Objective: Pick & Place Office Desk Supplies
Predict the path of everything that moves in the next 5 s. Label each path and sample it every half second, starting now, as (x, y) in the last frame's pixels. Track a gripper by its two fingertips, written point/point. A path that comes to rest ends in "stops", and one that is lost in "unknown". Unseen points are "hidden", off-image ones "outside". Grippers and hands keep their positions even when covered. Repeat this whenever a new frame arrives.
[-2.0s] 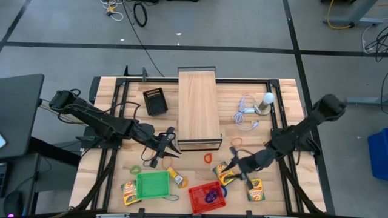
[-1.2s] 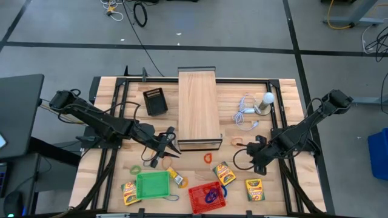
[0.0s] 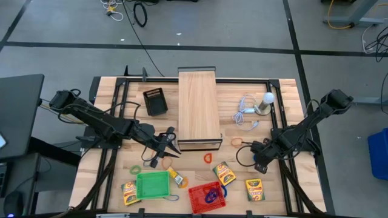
blue hair tie: (256, 159) (248, 162) (239, 165) (230, 168) (221, 171) (212, 174) (211, 175) (211, 175) (211, 175) (211, 178) (210, 179)
robot's left gripper: (181, 155)/(179, 158) (181, 155)/(179, 158) (181, 154)/(180, 158) (188, 159)/(186, 162) (192, 164)/(190, 167) (199, 165)/(194, 172) (206, 163)/(198, 174) (211, 168)/(203, 177) (208, 172)/(201, 179) (208, 174)/(201, 181) (206, 179)/(198, 186)
robot's right gripper: (256, 161)/(257, 156) (255, 159)/(255, 159) (240, 166)/(240, 166) (229, 172)/(229, 172) (224, 174)/(224, 174) (212, 180)/(212, 179) (212, 179)/(212, 179) (212, 179)/(212, 179) (213, 181)/(213, 181) stops

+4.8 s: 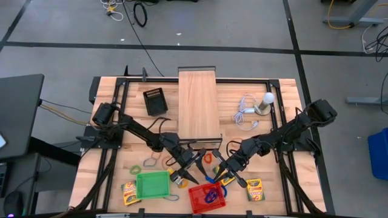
blue hair tie: (210, 180) (209, 178) (208, 178) (206, 179) (204, 180) (195, 185) (196, 188) (198, 188) (200, 187) (202, 188) (203, 193)
robot's left gripper: (206, 178)/(198, 186) (209, 176)/(201, 184) (210, 179)/(206, 184) (208, 183)/(207, 184) (204, 183)/(203, 184) (195, 188)/(194, 189) (196, 192)/(196, 193) (199, 190)/(199, 190) (200, 188)/(197, 192) (201, 187)/(197, 193) (203, 192)/(199, 196)
robot's right gripper: (213, 183)/(213, 183) (212, 182)/(212, 182) (212, 181)/(212, 181) (212, 182)/(211, 181) (213, 179)/(208, 170) (221, 180)/(218, 173) (226, 176)/(224, 168) (228, 173)/(227, 166) stops

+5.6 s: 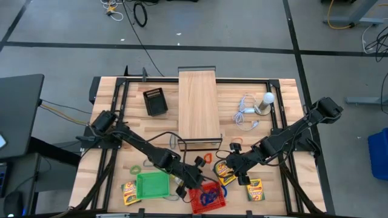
blue-gray rubber band: (173, 142) (173, 142) (173, 142) (173, 142) (173, 142) (173, 142) (173, 142) (172, 138) (171, 130) (169, 121) (168, 116)
robot's left gripper: (204, 181)/(201, 185) (197, 189)/(193, 193) (170, 145)/(169, 151) (165, 135)/(166, 139) (167, 140)/(166, 144) (171, 143)/(170, 147) (173, 144)/(171, 148) (171, 147)/(171, 147) (169, 144)/(169, 144) (173, 135)/(173, 135) (164, 107)/(164, 107)
robot's right gripper: (228, 173)/(226, 165) (226, 174)/(224, 166) (225, 175)/(223, 167) (224, 174)/(222, 167) (226, 173)/(224, 165) (227, 172)/(225, 164) (228, 172)/(226, 164) (228, 172)/(225, 164) (227, 172)/(225, 164) (222, 176)/(219, 168) (222, 176)/(219, 168)

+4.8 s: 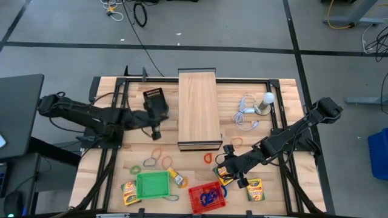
blue-gray rubber band: (168, 116) hidden hidden hidden (157, 108) (157, 108) (157, 108) (157, 108) (157, 108) (157, 108) hidden
robot's left gripper: (168, 116)/(168, 116) (158, 101)/(158, 101) (157, 102)/(159, 104) (158, 102)/(162, 107) (166, 124)/(167, 129) (160, 144)/(160, 151) (157, 147)/(157, 153) (160, 146)/(160, 146) (166, 132)/(166, 132) (159, 113)/(159, 113) (151, 98)/(151, 98)

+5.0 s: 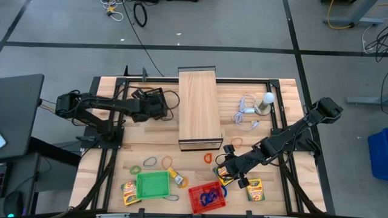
orange rubber band: (167, 162) (167, 162) (167, 162) (167, 162) (167, 162) (167, 162) (167, 162) (167, 162) (168, 159) (171, 146) (168, 124)
robot's left gripper: (151, 98)/(151, 98) (152, 99)/(154, 102) (152, 102)/(156, 108) (153, 101)/(158, 107) (165, 127)/(166, 135) (168, 149)/(167, 157) (168, 155)/(167, 163) (169, 155)/(169, 156) (171, 155)/(171, 156) (173, 146)/(173, 146) (167, 122)/(168, 122)

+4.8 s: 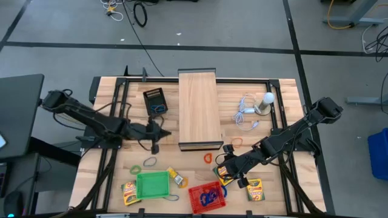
orange rubber band: (172, 134) (163, 109) (155, 104) hidden hidden hidden (155, 108) stops
gray rubber band: (150, 162) (150, 162) (150, 162) (150, 162) (150, 162) (150, 162) (150, 162) hidden hidden hidden (162, 156)
robot's left gripper: (171, 133)/(171, 133) (161, 106)/(161, 106) (151, 100)/(151, 100) (155, 99)/(159, 103) (148, 101)/(154, 105) (157, 113)/(160, 118) (157, 139)/(157, 146) (152, 153)/(151, 161) (151, 154)/(151, 160) (152, 158)/(152, 158) (163, 152)/(163, 152)

